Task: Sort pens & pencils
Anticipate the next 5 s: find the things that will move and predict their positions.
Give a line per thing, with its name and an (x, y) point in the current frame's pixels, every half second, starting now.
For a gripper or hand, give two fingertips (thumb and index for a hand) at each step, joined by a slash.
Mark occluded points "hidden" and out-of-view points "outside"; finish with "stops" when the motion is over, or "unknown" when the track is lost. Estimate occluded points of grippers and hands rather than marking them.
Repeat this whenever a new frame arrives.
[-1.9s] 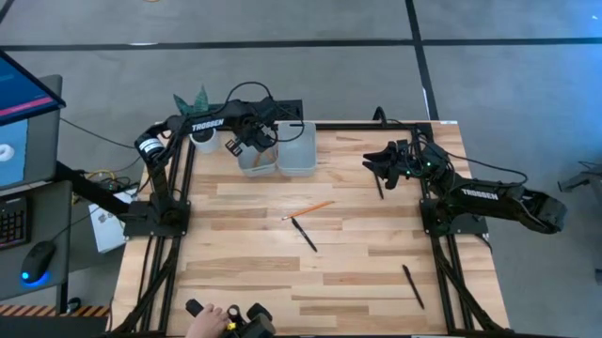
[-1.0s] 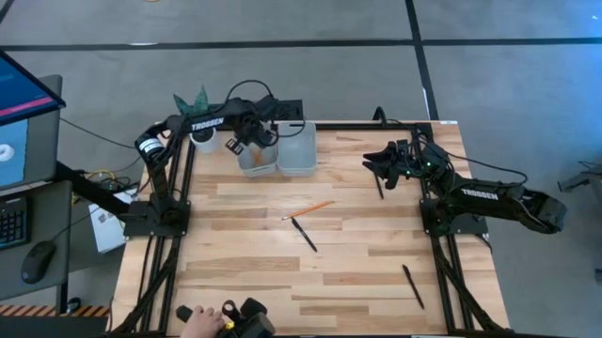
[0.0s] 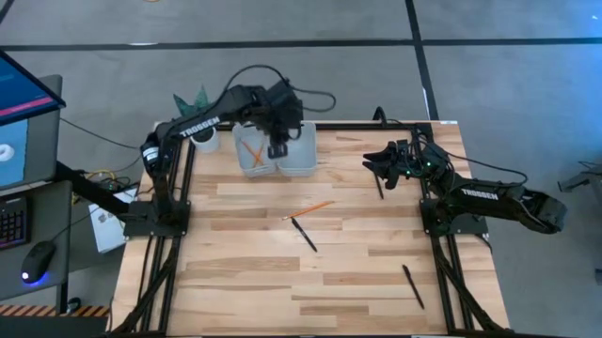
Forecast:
robot's left gripper: (287, 134)/(287, 139) (301, 164)/(303, 170) (307, 194)/(308, 199) (309, 190)/(313, 200) (310, 194)/(314, 205) (309, 205)/(312, 215) (310, 205)/(314, 216) (310, 206)/(314, 216) (311, 207)/(314, 215) stops

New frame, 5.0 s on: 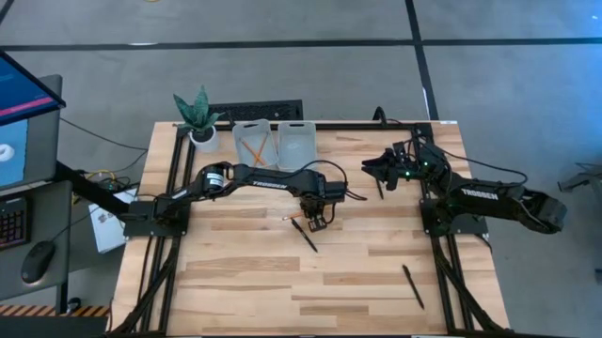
orange pencil: (309, 210) (309, 210) (309, 211) (298, 193) (288, 175) (277, 157) (263, 145) (253, 139) (252, 139) (253, 142) (256, 150)
hand on the left: outside outside outside outside outside outside (218, 335)/(211, 325) (222, 325)/(215, 314) (228, 318)/(221, 306) (231, 317)/(223, 305) (235, 314)/(229, 303)
robot's left gripper: (313, 211)/(313, 211) (313, 211)/(314, 211) (312, 210)/(312, 211) (305, 201)/(305, 201) (297, 180)/(297, 181) (281, 157)/(280, 158) (259, 145)/(259, 146) (253, 141)/(253, 141) (259, 141)/(259, 142) (258, 143)/(258, 143) (258, 150)/(257, 151)
robot's right gripper: (362, 168)/(362, 162) (362, 168)/(362, 162) (362, 168)/(362, 162) (362, 168)/(362, 162) (362, 162)/(363, 156) (363, 157)/(365, 151) stops

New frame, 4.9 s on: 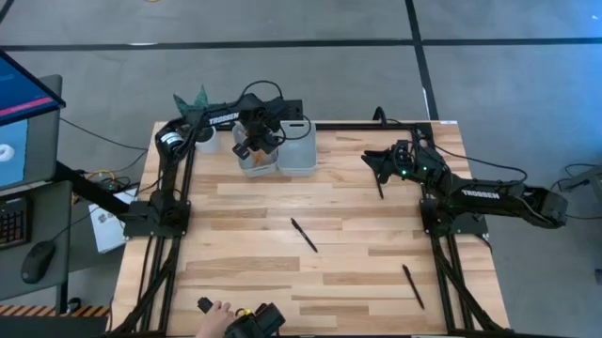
robot's left gripper: (258, 149)/(257, 150) (262, 149)/(262, 150) (260, 151)/(259, 152) (259, 151)/(257, 153) (250, 142)/(249, 144) (250, 131)/(249, 134) (262, 104)/(263, 107) (261, 108)/(262, 111) (231, 133)/(232, 136) (216, 150)/(217, 153) (219, 158)/(220, 161)
robot's right gripper: (361, 156)/(364, 151) (361, 156)/(364, 152) (361, 156)/(364, 152) (361, 156)/(364, 152) (361, 156)/(364, 152) (361, 155)/(364, 151) (362, 158)/(361, 151) (357, 158)/(355, 150) (369, 153)/(373, 149) (374, 170)/(382, 169) (370, 170)/(380, 168)

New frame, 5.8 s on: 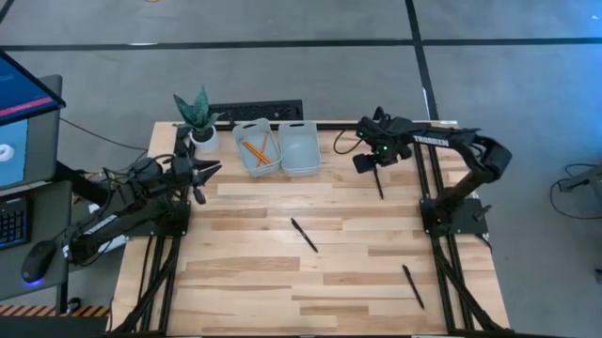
black pen: (378, 181) (377, 181) (376, 181) (377, 181) (377, 181) (374, 182) (364, 175) (354, 168) (344, 161) (313, 136) (304, 133)
robot's right gripper: (370, 169)/(380, 166) (369, 174)/(379, 171) (365, 177)/(374, 174) (365, 177)/(374, 173) (364, 178)/(373, 174) (366, 177)/(369, 176) (366, 176)/(369, 175) (356, 170)/(359, 169) (335, 150)/(338, 149) (306, 123)/(308, 122) (297, 121)/(299, 120)

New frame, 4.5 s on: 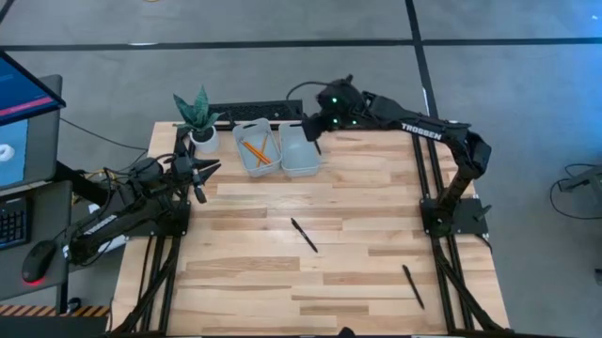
black pen: (313, 136) (304, 133) (302, 145) (306, 152) (308, 155) stops
robot's right gripper: (306, 123)/(308, 122) (297, 121)/(299, 120) (292, 138)/(294, 137) (300, 147)/(302, 145) (302, 148)/(305, 147) (301, 149)/(306, 146) (313, 141)/(319, 137) (364, 183)/(370, 178) (382, 214)/(392, 205) (403, 249)/(415, 242) (403, 274)/(416, 271)

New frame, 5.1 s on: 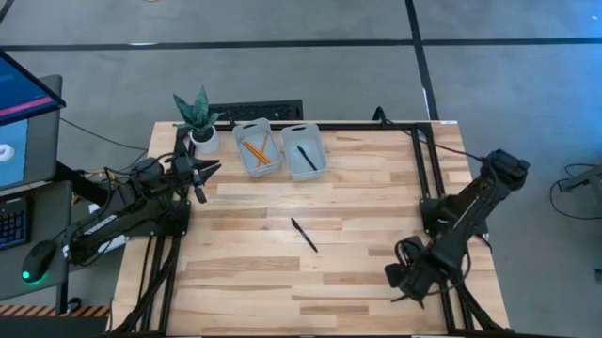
robot's right gripper: (405, 277)/(418, 274) (407, 283)/(420, 280) (406, 288)/(419, 285) (402, 290)/(415, 287) (394, 292)/(407, 289) (394, 290)/(407, 287) (394, 290)/(407, 286) (395, 289)/(407, 284) (398, 287)/(403, 285) (399, 285)/(401, 284) (390, 279)/(393, 278)

